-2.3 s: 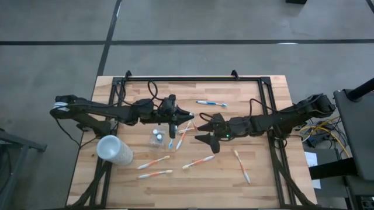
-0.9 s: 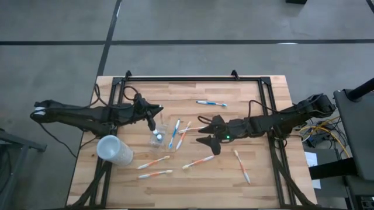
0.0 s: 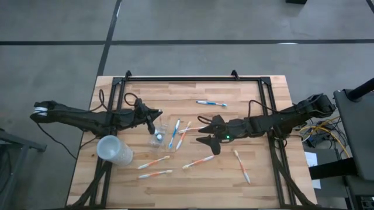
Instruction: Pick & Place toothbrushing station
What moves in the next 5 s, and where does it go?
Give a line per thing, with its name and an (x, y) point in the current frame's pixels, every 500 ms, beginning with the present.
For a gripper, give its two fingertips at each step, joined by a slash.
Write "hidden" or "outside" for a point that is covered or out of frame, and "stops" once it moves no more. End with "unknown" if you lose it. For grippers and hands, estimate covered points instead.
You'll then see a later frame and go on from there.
orange and white toothbrush: (161, 118) (161, 118) (162, 121) (158, 123) (154, 124) stops
robot's left gripper: (161, 111)/(162, 112) (161, 109)/(162, 111) (159, 107)/(162, 111) (157, 99)/(160, 102) (165, 98)/(166, 103) (169, 106)/(170, 111) stops
robot's right gripper: (197, 139)/(199, 132) (197, 139)/(199, 132) (197, 139)/(199, 132) (197, 139)/(199, 132) (197, 139)/(199, 132) (197, 142)/(199, 136) (212, 152)/(217, 150) (231, 155)/(238, 154) (234, 151)/(241, 150) (233, 152)/(240, 151) (236, 156)/(242, 154)

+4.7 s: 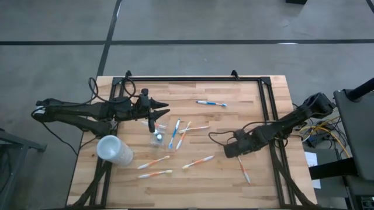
orange and white toothbrush: (243, 167) (243, 167) (245, 168) (244, 169) (236, 159) (220, 148) (213, 141) stops
robot's right gripper: (232, 153)/(238, 152) (237, 156)/(242, 155) (241, 157)/(243, 156) (242, 157)/(242, 157) (231, 150)/(231, 150) (219, 140)/(219, 140) (214, 135)/(215, 135) (212, 135)/(214, 133) (208, 129)/(213, 126) (214, 144)/(219, 141) (213, 153)/(218, 150)

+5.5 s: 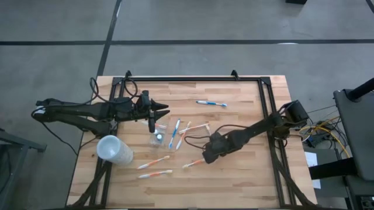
orange and white toothbrush: (213, 141) (211, 141) (209, 140) (205, 133) (198, 123) (192, 121) (187, 129) (186, 131) (187, 125) (186, 128) (186, 128)
robot's left gripper: (168, 106)/(170, 111) (168, 106)/(170, 111) (168, 106)/(170, 111) (168, 106)/(170, 111) (171, 106)/(171, 111) (179, 113)/(178, 118) (184, 114)/(183, 119) stops
robot's right gripper: (212, 156)/(217, 153) (218, 153)/(219, 153) (216, 152)/(217, 152) (214, 150)/(215, 150) (207, 135)/(207, 135) (199, 135)/(199, 135) (197, 143)/(197, 143) (194, 144)/(194, 143) (194, 139)/(194, 139) (195, 143)/(195, 142) (195, 143)/(195, 143)

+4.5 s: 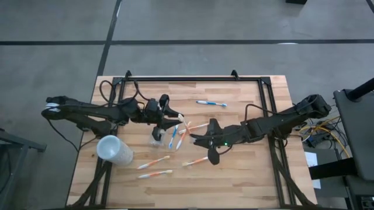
orange and white toothbrush: (186, 128) (186, 128) (186, 130) (186, 130) (186, 130) (187, 130) (187, 129) (187, 128) (186, 127) (185, 125) (182, 121)
robot's left gripper: (183, 116)/(182, 121) (183, 115)/(182, 121) (182, 116)/(181, 121) (182, 116)/(181, 121) (182, 118)/(181, 120) (182, 118)/(181, 120) (182, 119)/(182, 120) (183, 119)/(183, 121) (182, 117)/(182, 118) (171, 109)/(171, 110) (172, 111)/(172, 113)
robot's right gripper: (195, 143)/(195, 142) (195, 143)/(195, 143) (195, 144)/(195, 144) (196, 145)/(196, 144) (196, 145)/(196, 144) (196, 145)/(196, 144) (195, 147)/(196, 141) (195, 148)/(196, 140) (195, 149)/(196, 139) (194, 145)/(196, 135) (194, 143)/(197, 133)

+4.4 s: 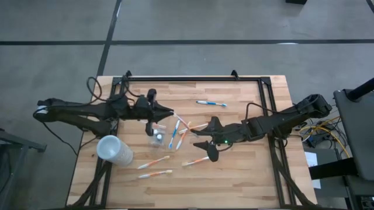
orange and white toothbrush: (186, 125) (182, 122) (179, 119) (174, 116) (166, 115) (160, 117) (159, 119) (160, 120) (161, 121) (167, 121) (169, 121)
robot's left gripper: (173, 109)/(173, 111) (172, 111)/(172, 112) (173, 110)/(173, 111) (169, 110)/(169, 111) (159, 107)/(159, 107) (155, 106)/(155, 107) (157, 109)/(157, 110) (159, 112)/(160, 113) (158, 108)/(160, 111) (158, 106)/(160, 110) (163, 93)/(165, 98)
robot's right gripper: (195, 145)/(196, 136) (194, 145)/(197, 134) (195, 135)/(199, 126) stops

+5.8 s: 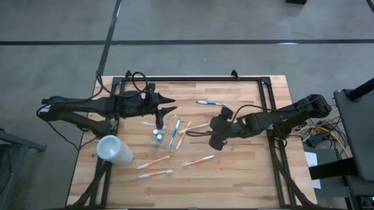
orange and white toothbrush: (193, 128) (193, 128) (193, 128) (193, 128) (193, 128) (193, 127) (192, 122) (194, 117) (198, 105) (201, 99) (197, 104)
orange and white toothbrush: (183, 136) (183, 136) (183, 136) (183, 136) (183, 136) (183, 136) (183, 128) (183, 124) stops
robot's left gripper: (175, 100)/(177, 106) (176, 95)/(178, 100) (174, 92)/(176, 97) (174, 90)/(176, 96) (174, 90)/(176, 96) (173, 89)/(175, 95) (172, 89)/(175, 95) (172, 89)/(175, 95) (172, 89)/(175, 94) (174, 92)/(176, 99) (175, 95)/(177, 100)
robot's right gripper: (207, 131)/(210, 122) (212, 126)/(214, 118) (208, 129)/(209, 121) (209, 128)/(210, 120) (205, 128)/(206, 121) (203, 128)/(204, 122) (205, 125)/(205, 125) (204, 122)/(204, 122) (206, 111)/(206, 110) (212, 107)/(212, 106) (206, 111)/(206, 111)

